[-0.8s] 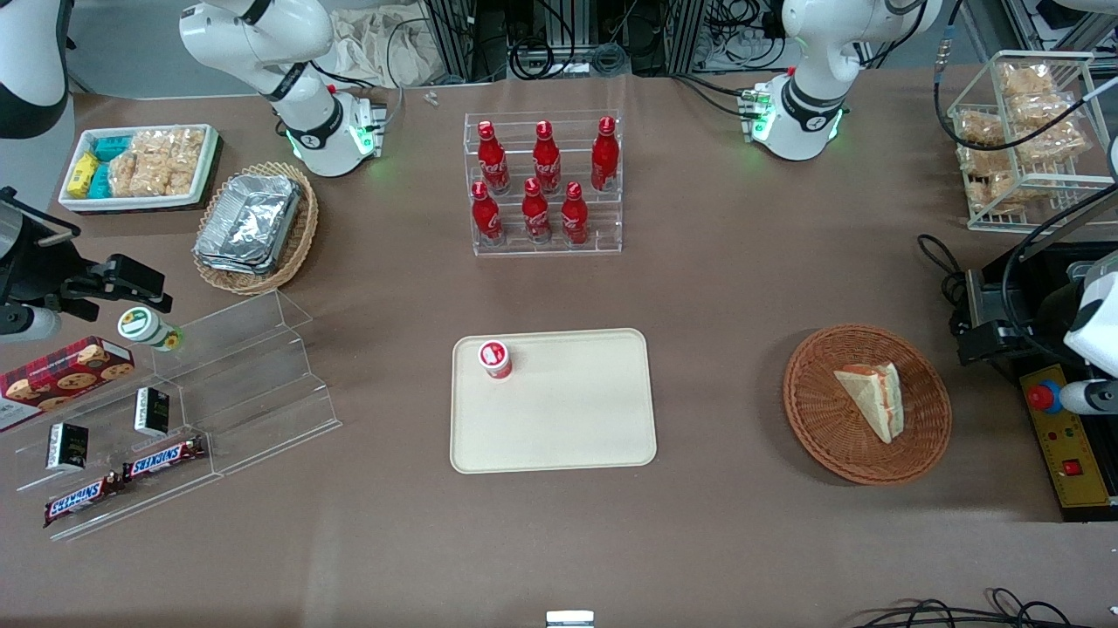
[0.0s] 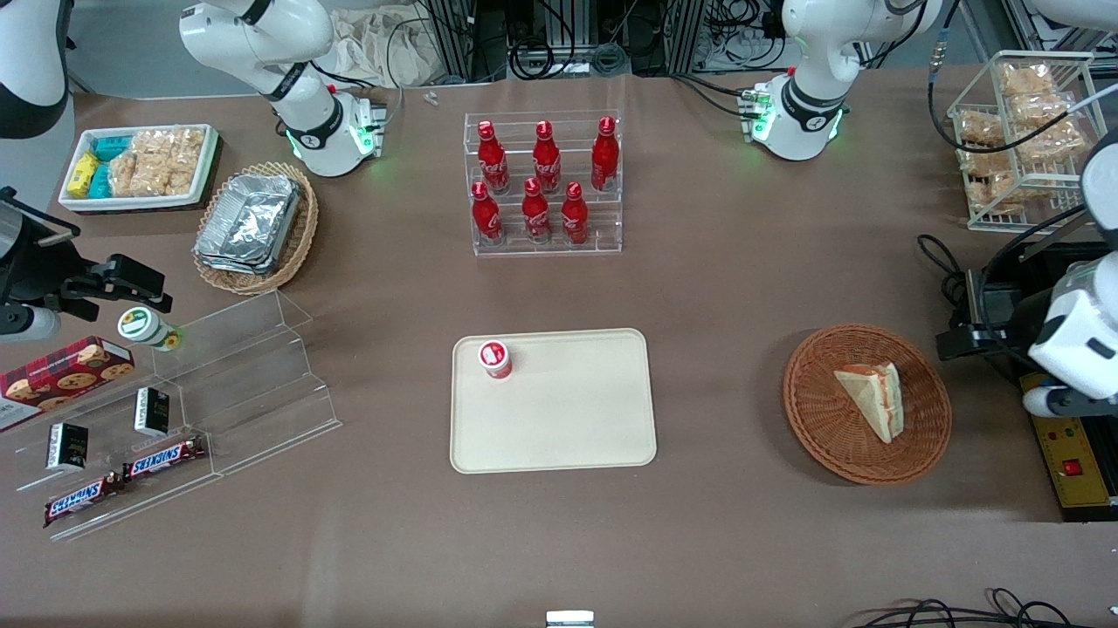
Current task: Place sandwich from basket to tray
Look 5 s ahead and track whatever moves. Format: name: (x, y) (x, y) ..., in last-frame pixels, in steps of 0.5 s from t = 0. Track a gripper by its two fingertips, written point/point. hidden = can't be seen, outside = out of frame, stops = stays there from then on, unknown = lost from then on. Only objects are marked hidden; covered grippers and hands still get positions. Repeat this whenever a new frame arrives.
triangular sandwich: (875, 398) (875, 398) (875, 398) (875, 399) (878, 401) (879, 401) (879, 401) (867, 393) (853, 382) (807, 372) (685, 389)
gripper: (943, 357)/(1014, 353) (902, 364)/(963, 359) (880, 372)/(931, 364) (866, 380)/(912, 368) (868, 387)/(915, 374) (877, 391)/(924, 376) (871, 398)/(913, 377) (870, 399)/(896, 384) (877, 370)/(892, 363) (805, 355)/(817, 353) (665, 368)/(675, 368)

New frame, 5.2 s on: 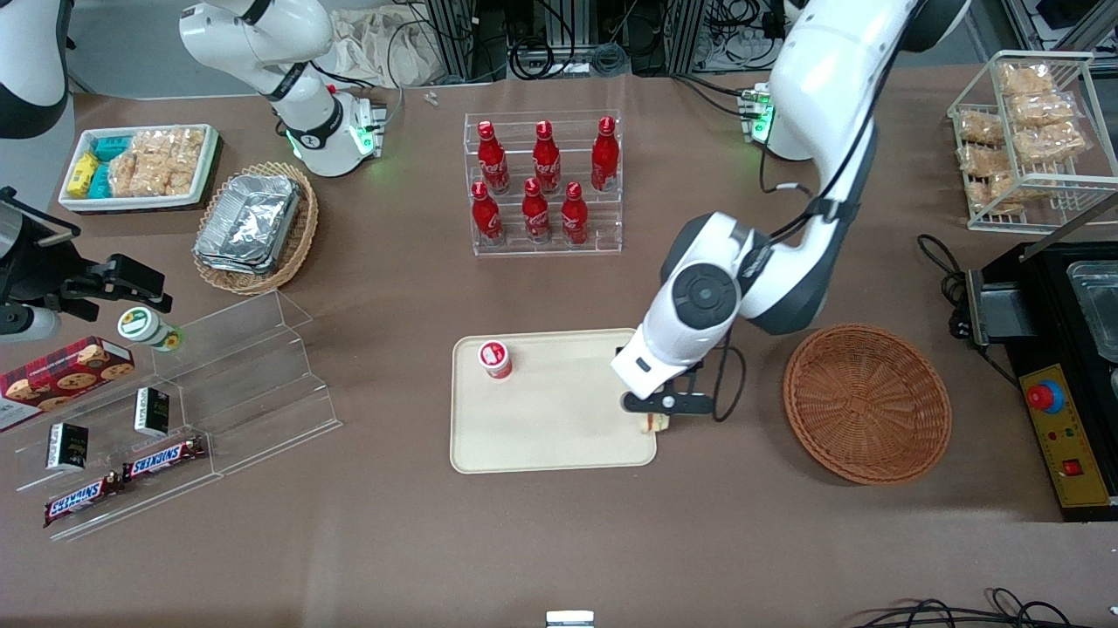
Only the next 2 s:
gripper: (646, 374)/(655, 374) (627, 380)/(635, 380) (614, 378)/(648, 378) (691, 355)/(747, 357) (809, 343)/(875, 348)

